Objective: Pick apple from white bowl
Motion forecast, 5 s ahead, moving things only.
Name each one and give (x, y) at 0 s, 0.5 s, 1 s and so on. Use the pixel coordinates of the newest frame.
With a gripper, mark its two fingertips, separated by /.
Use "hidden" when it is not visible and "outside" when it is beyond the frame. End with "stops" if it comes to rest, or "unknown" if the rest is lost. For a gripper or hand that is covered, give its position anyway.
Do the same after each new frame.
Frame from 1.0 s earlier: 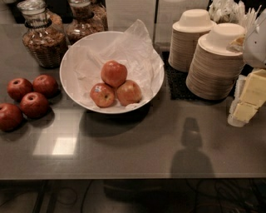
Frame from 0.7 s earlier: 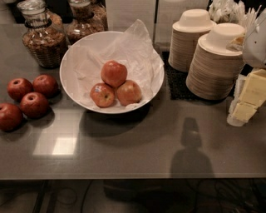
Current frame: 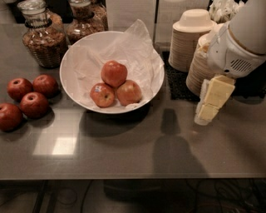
robot gripper: (200, 122)/(198, 52) (178, 118)/(172, 51) (166, 114)/(159, 46) (147, 104)/(146, 39) (133, 99)/(136, 37) (127, 98)/(131, 40) (120, 97)/(123, 42) (113, 96)/(116, 43) (110, 98)/(111, 47) (106, 89)/(107, 56) (104, 85)/(106, 61)

